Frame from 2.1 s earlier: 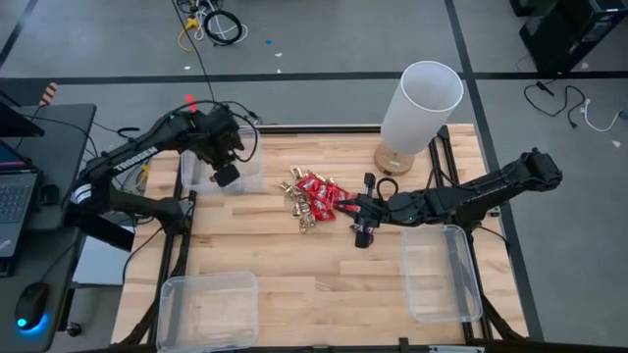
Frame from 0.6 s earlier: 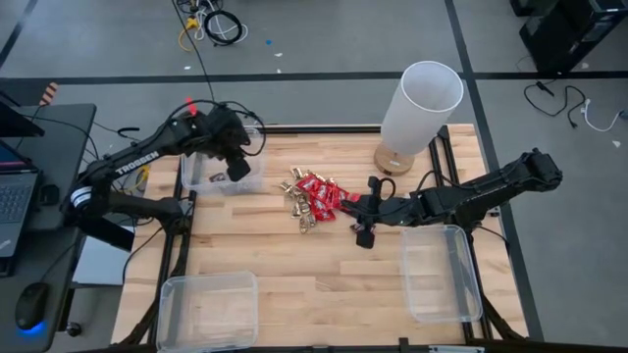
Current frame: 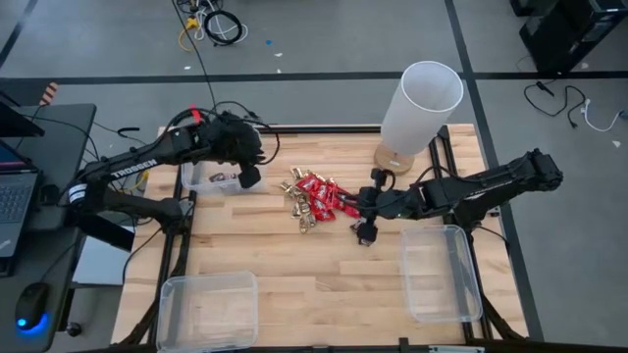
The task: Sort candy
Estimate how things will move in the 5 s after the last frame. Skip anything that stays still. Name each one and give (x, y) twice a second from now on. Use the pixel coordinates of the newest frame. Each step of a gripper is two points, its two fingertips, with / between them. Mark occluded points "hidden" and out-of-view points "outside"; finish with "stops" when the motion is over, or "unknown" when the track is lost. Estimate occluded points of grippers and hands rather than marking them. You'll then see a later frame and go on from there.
brown wrapped chocolate: hidden hidden hidden (362, 209) (362, 207) (362, 207) (362, 206) (352, 210) (323, 217) (296, 223) (295, 214)
brown wrapped chocolate: (356, 228) hidden hidden hidden hidden hidden hidden hidden hidden (369, 233) (369, 233)
robot's left gripper: (263, 153)/(265, 158) (268, 157)/(269, 162) (267, 157)/(269, 162) (267, 157)/(269, 162) (267, 157)/(269, 162) (267, 157)/(269, 162) (268, 157)/(269, 162) (276, 164)/(277, 169) (281, 190)/(280, 196) (289, 210)/(287, 215) (296, 207)/(293, 216)
robot's right gripper: (346, 203)/(346, 201) (351, 209)/(351, 207) (356, 230)/(356, 227) (357, 236)/(357, 233) (357, 233)/(356, 224) (360, 235)/(360, 225) (360, 230)/(360, 227) (346, 228)/(346, 227) (306, 236)/(306, 235) (299, 224)/(299, 223) (300, 215)/(300, 214)

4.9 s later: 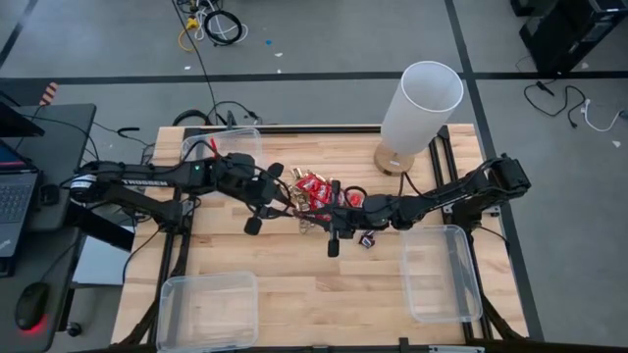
brown wrapped chocolate: (295, 214) (295, 213) (295, 211) (297, 207) (299, 204) (298, 192) hidden hidden hidden hidden hidden
robot's left gripper: (295, 208)/(292, 216) (298, 205)/(295, 214) (297, 208)/(296, 212) (297, 207)/(297, 207) (297, 205)/(297, 205) (294, 196)/(294, 196) (255, 165)/(255, 165) (226, 153)/(226, 154) (228, 161)/(228, 161) (230, 158)/(231, 159) (233, 156)/(235, 158)
robot's right gripper: (300, 215)/(300, 214) (300, 215)/(300, 214) (299, 211)/(299, 209) (300, 208)/(301, 202) (302, 206)/(304, 197) (304, 203)/(307, 194) (310, 199)/(314, 190) stops

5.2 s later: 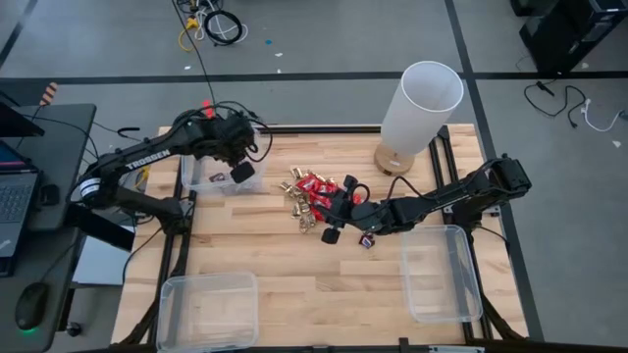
robot's left gripper: (241, 153)/(242, 155) (268, 161)/(269, 163) (277, 169)/(277, 172) (278, 170)/(279, 172) (278, 171)/(279, 174) (279, 171)/(280, 173) (281, 172)/(282, 174) (295, 192)/(295, 195) (315, 194)/(315, 198) (318, 190)/(318, 198) (319, 198)/(318, 206)
robot's right gripper: (312, 203)/(315, 194) (333, 218)/(335, 209) (359, 235)/(358, 226) (366, 247)/(364, 235) (370, 249)/(367, 235) (370, 247)/(368, 237) (365, 243)/(365, 239) (351, 222)/(351, 218) (336, 194)/(336, 192) (331, 197)/(332, 195) (331, 192)/(331, 190)

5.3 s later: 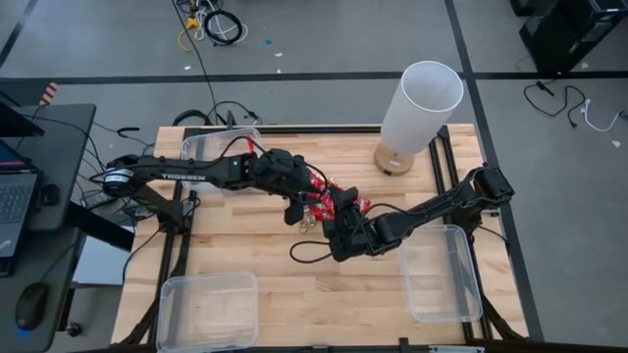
brown wrapped chocolate: (327, 195) (327, 195) (318, 188) (307, 180) (259, 194) (210, 213) (197, 219) (197, 219) (197, 219) hidden hidden
robot's left gripper: (320, 193)/(321, 201) (321, 191)/(321, 198) (321, 193)/(321, 194) (313, 186)/(313, 186) (268, 169)/(268, 169) (252, 161)/(252, 161) (234, 204)/(234, 204) (220, 208)/(220, 208) (205, 216)/(205, 216) (206, 221)/(206, 221) (206, 221)/(206, 221)
robot's right gripper: (331, 189)/(331, 188) (331, 189)/(331, 188) (331, 192)/(331, 190) (334, 197)/(336, 193) (332, 197)/(335, 191) (333, 193)/(336, 187) (330, 187)/(333, 181) (328, 181)/(330, 175) (327, 182)/(329, 175) (327, 182)/(329, 175) (321, 187)/(323, 180)

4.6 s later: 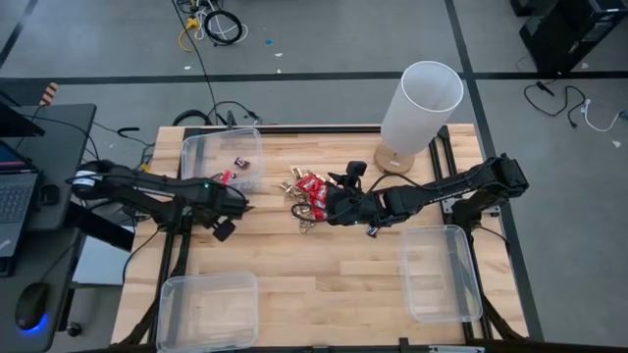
brown wrapped chocolate: hidden hidden hidden hidden hidden hidden hidden (221, 214) hidden (233, 235) (236, 242)
robot's left gripper: (206, 221)/(206, 221) (207, 220)/(207, 220) (203, 219)/(203, 219) (198, 219)/(198, 219) (195, 217)/(195, 217) (195, 218)/(195, 218) (197, 219)/(197, 219) (223, 222)/(223, 222) (221, 212)/(221, 212) (223, 215)/(223, 215) (248, 223)/(248, 223)

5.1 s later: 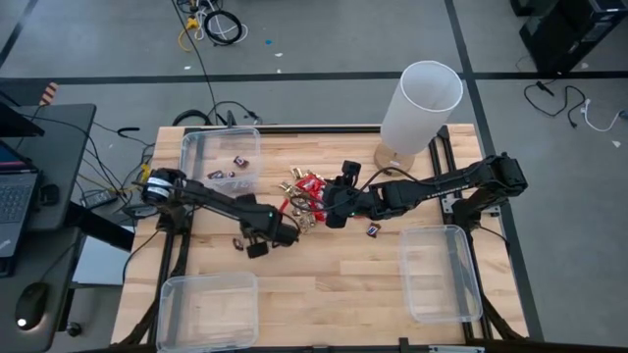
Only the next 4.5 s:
brown wrapped chocolate: (237, 244) (237, 244) (237, 244) (237, 244) (237, 244) (236, 247) (232, 260) (235, 263) stops
robot's left gripper: (247, 224)/(247, 224) (240, 234)/(240, 237) (242, 232)/(241, 240) (245, 229)/(241, 239) (243, 217)/(243, 228) (235, 216)/(231, 227) (233, 230)/(226, 239) (240, 234)/(233, 242) stops

